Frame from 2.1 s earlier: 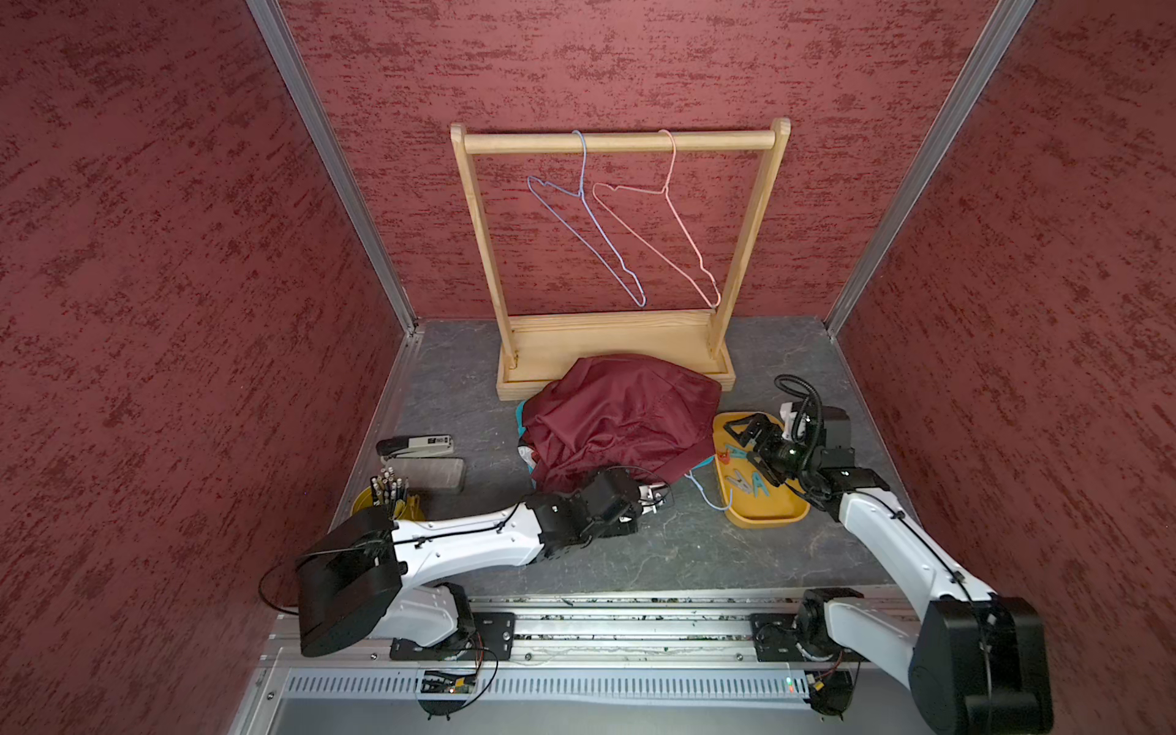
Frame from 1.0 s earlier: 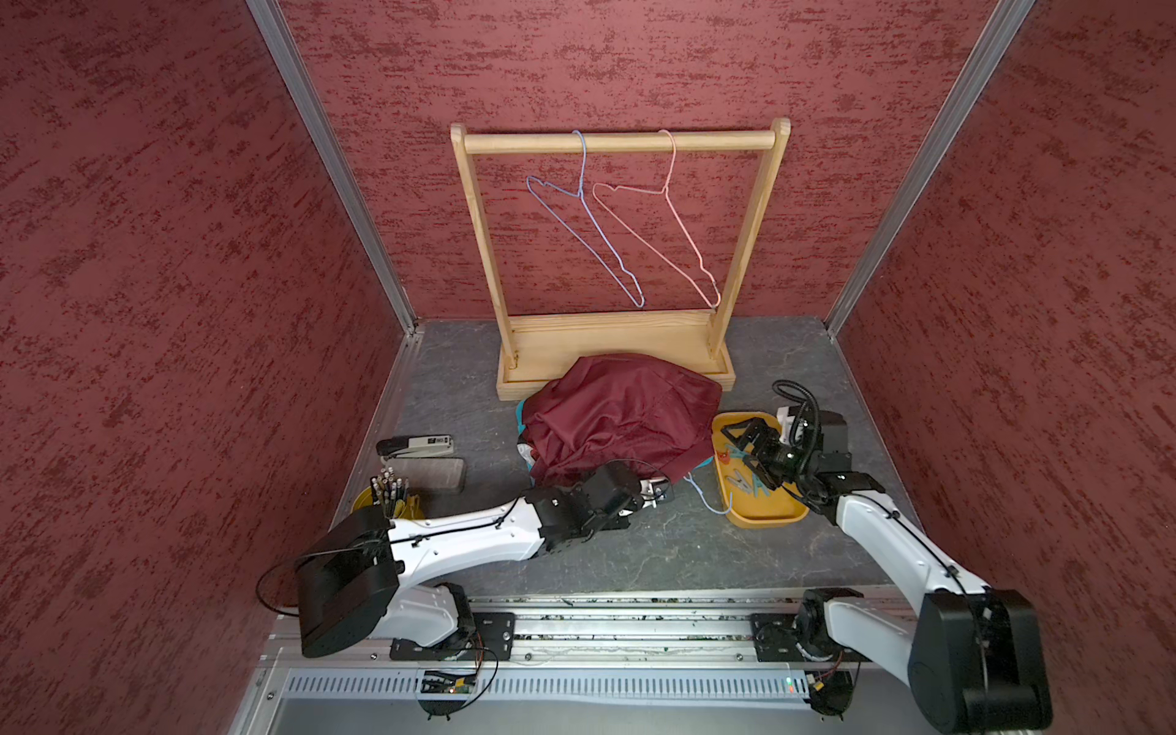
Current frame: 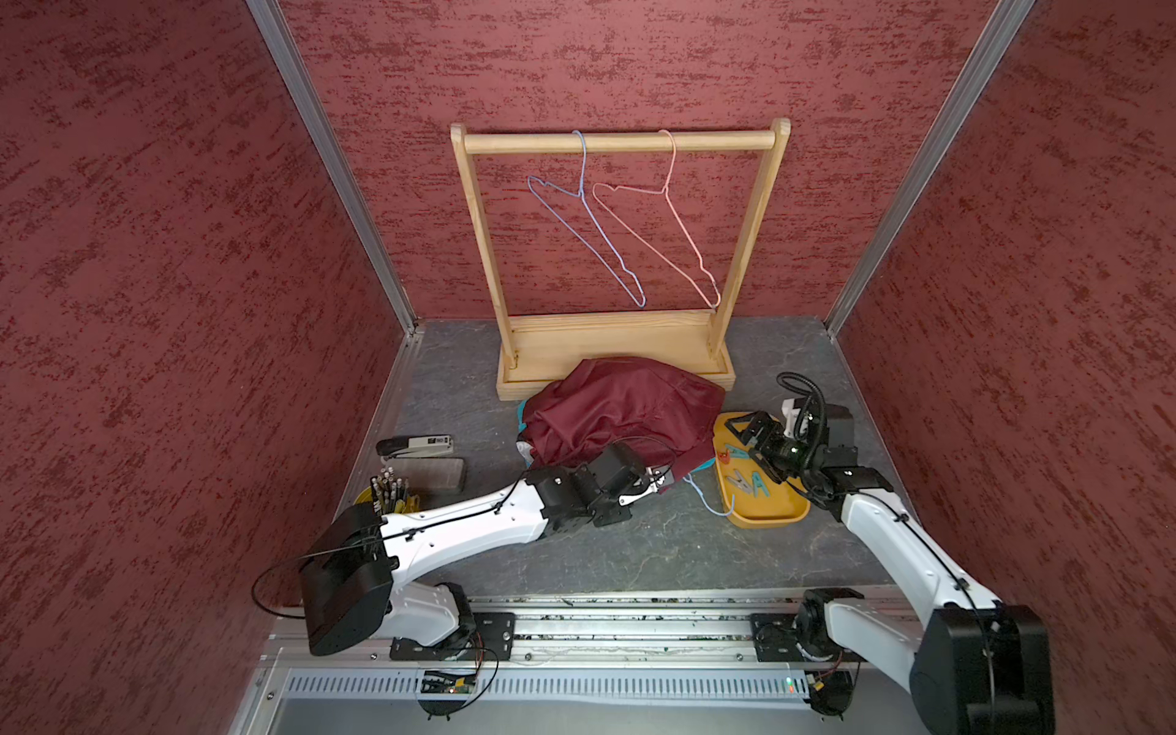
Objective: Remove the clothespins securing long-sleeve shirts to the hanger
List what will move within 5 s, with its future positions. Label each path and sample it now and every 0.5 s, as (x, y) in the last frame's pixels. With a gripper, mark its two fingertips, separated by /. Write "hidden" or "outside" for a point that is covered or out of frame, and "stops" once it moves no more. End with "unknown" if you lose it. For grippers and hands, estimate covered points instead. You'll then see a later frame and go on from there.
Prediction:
robot's left gripper: (623, 477)/(626, 492) (624, 484)/(629, 505) (624, 485)/(628, 501) (625, 489)/(627, 498) (625, 490)/(628, 500) (622, 486)/(628, 512) (621, 487)/(626, 508) (623, 492)/(625, 504) (620, 495)/(621, 505) (610, 483)/(612, 492) (594, 419)/(600, 426)
robot's right gripper: (726, 423)/(748, 450) (725, 429)/(746, 457) (724, 432)/(745, 460) (724, 433)/(744, 462) (724, 433)/(744, 461) (723, 431)/(743, 459) (723, 435)/(743, 463) (722, 436)/(742, 465) (731, 431)/(752, 461) (760, 414)/(784, 447) (665, 379)/(684, 397)

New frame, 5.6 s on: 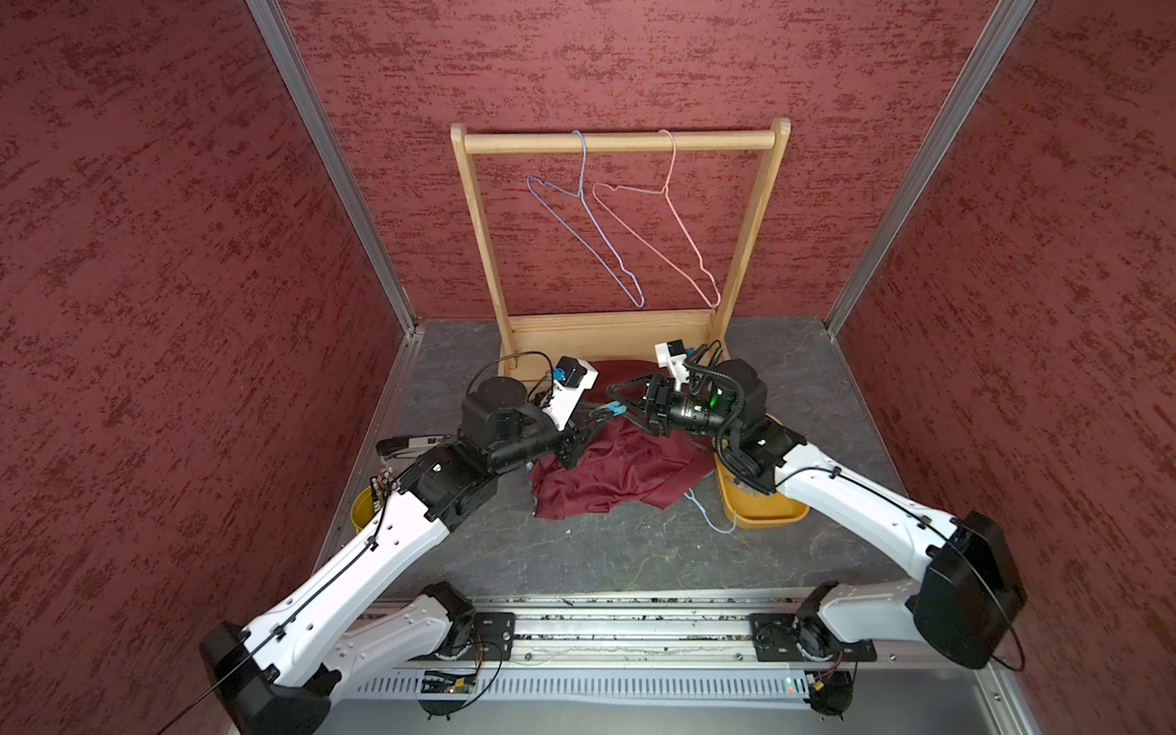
teal clothespin: (614, 408) (608, 404) (609, 401) (627, 397) (651, 396) (741, 436) (752, 441) (753, 439) hidden hidden hidden
robot's left gripper: (605, 407)/(611, 414) (606, 403)/(612, 409) (605, 403)/(611, 409) (590, 390)/(620, 419) (570, 389)/(612, 417) (628, 436)/(672, 464) (622, 469)/(658, 511) (604, 468)/(640, 510) (602, 467)/(635, 509) (600, 469)/(625, 502) (625, 476)/(625, 477)
robot's right gripper: (607, 389)/(613, 403) (600, 392)/(603, 400) (600, 393)/(601, 396) (599, 395)/(600, 398) (653, 377)/(654, 381) (743, 428)/(746, 432) (754, 451)/(758, 455) (753, 451)/(759, 461) (741, 425)/(758, 450) (728, 413)/(748, 438) (728, 413)/(748, 438)

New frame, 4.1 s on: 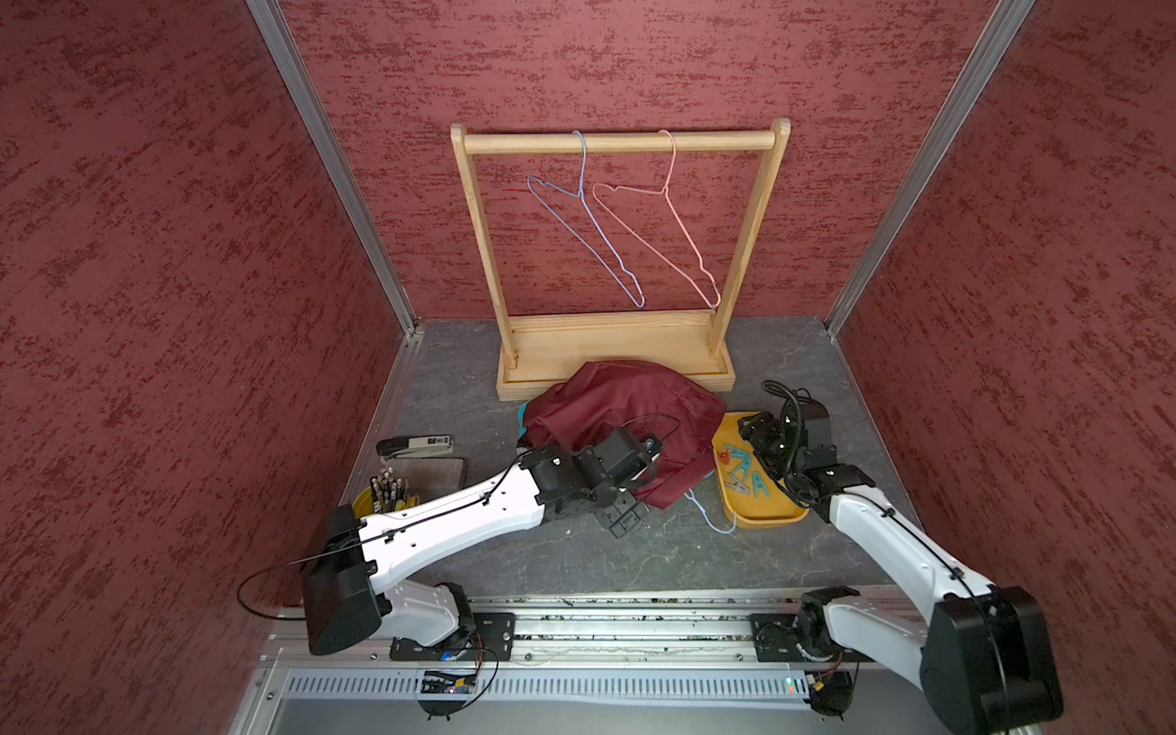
maroon long-sleeve shirt: (623, 434) (623, 434) (623, 430) (620, 427) (617, 426) (616, 426) (614, 424) (610, 421) stops
pale blue wire hanger: (658, 465) (658, 465) (656, 458) (648, 442) (639, 420) (637, 408) stops
robot's left gripper: (602, 467)/(634, 510) (603, 471)/(625, 500) (626, 475)/(627, 476) (611, 440)/(612, 441) (588, 407)/(589, 406) (593, 408)/(594, 408) (593, 408)/(594, 408) (572, 417)/(597, 414) (547, 443)/(590, 462) (555, 464)/(557, 465) (512, 450)/(514, 450)
robot's right gripper: (739, 420)/(756, 446) (727, 413)/(747, 438) (728, 413)/(748, 438) (729, 408)/(758, 433) (721, 432)/(743, 444) (654, 423)/(675, 424) (642, 392)/(655, 393) (653, 383)/(656, 383) (651, 376)/(654, 377) (655, 374)/(657, 375) (676, 362)/(679, 362)

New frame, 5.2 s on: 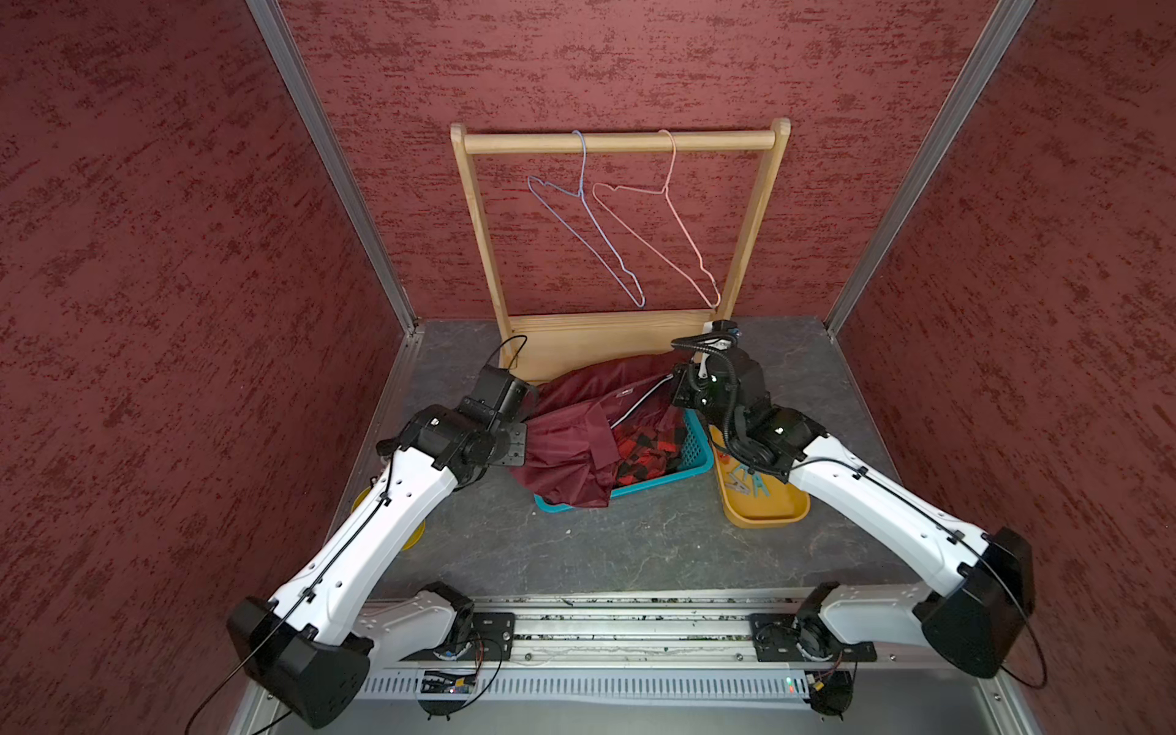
pale blue wire hanger: (638, 402) (638, 408) (639, 413) (637, 418) (626, 424) (614, 429) (588, 387) (557, 328) (528, 269) (517, 221) (514, 216)
robot's left gripper: (503, 442)/(504, 442) (517, 417)/(518, 417) (542, 415)/(576, 421) (574, 443)/(611, 473) (612, 452)/(622, 461) (590, 461)/(591, 462) (535, 508)/(537, 509) (486, 477)/(488, 478) (543, 332)/(545, 332) (527, 275)/(529, 274) (527, 275)/(528, 275)
robot's right gripper: (676, 366)/(679, 366) (705, 361)/(707, 361) (684, 367)/(687, 368) (676, 366)/(679, 367) (674, 367)/(676, 367) (651, 366)/(671, 369) (674, 318)/(711, 333) (697, 344)/(729, 367) (697, 354)/(724, 377) stops

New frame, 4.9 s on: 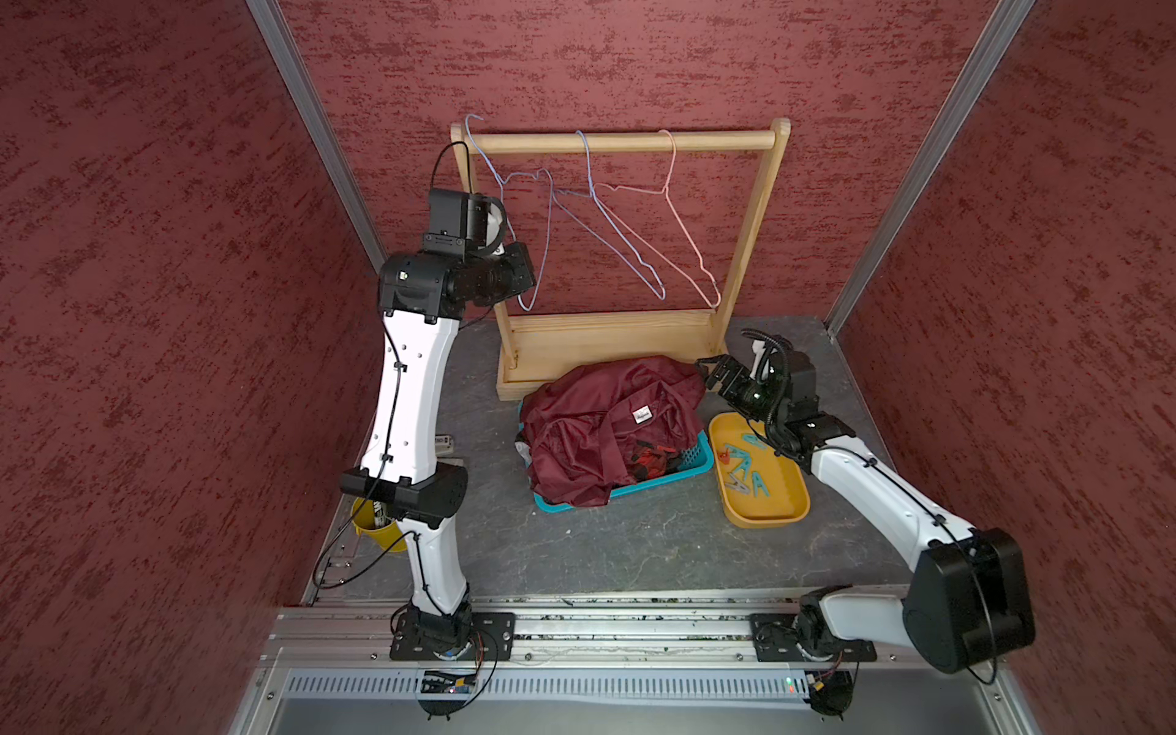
robot's left gripper: (527, 272)/(529, 272) (524, 281)/(526, 280) (483, 302)/(533, 284) (466, 390)/(517, 373) (486, 428)/(534, 409) (514, 407)/(561, 394) (554, 380)/(596, 371) (607, 406)/(611, 405) (600, 441)/(601, 441) stops
robot's right gripper: (697, 362)/(723, 384) (696, 360)/(721, 382) (694, 359)/(718, 384) (675, 364)/(683, 374) (624, 375)/(624, 375) (637, 458)/(637, 458) (640, 447)/(641, 447) (649, 445)/(649, 445) (654, 399)/(678, 409) (632, 407)/(646, 411) (639, 417)/(650, 424)

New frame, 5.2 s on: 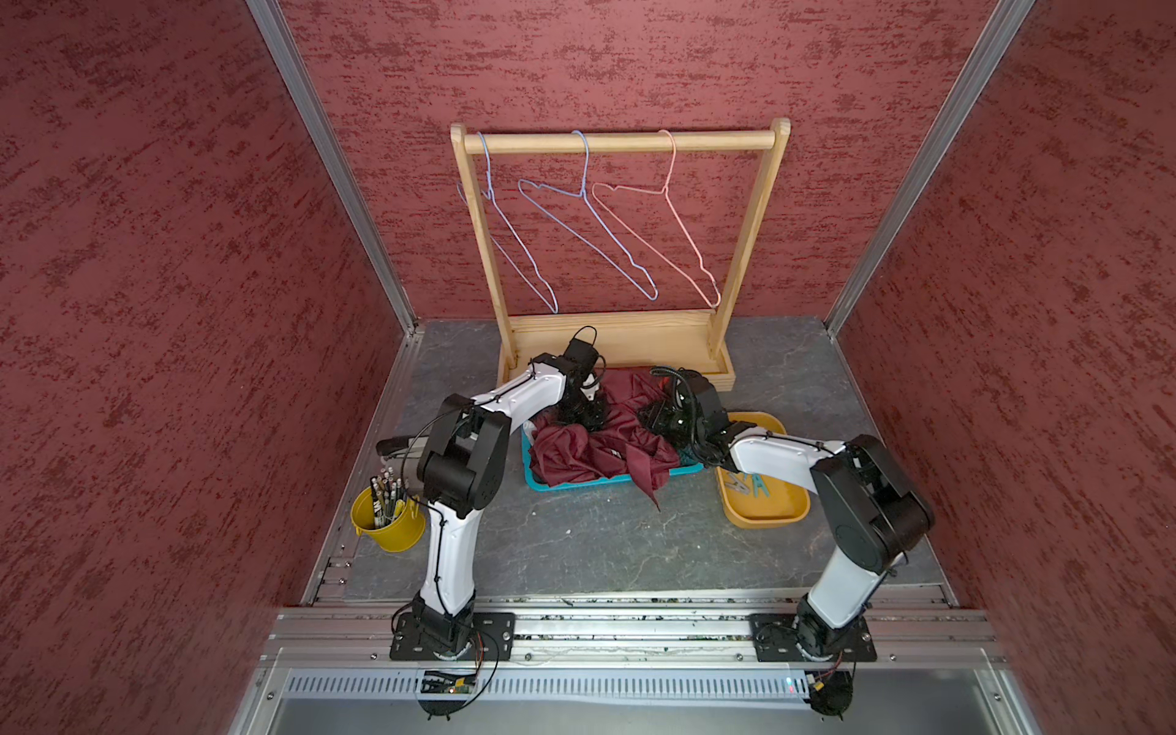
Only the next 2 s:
robot's left gripper: (597, 432)/(598, 432) (554, 410)/(595, 402) (499, 404)/(540, 396) (467, 426)/(511, 414) (437, 440)/(481, 428)
robot's right gripper: (637, 414)/(648, 421) (635, 401)/(661, 415) (663, 351)/(698, 362) (701, 377)/(742, 389) (748, 436)/(797, 442)

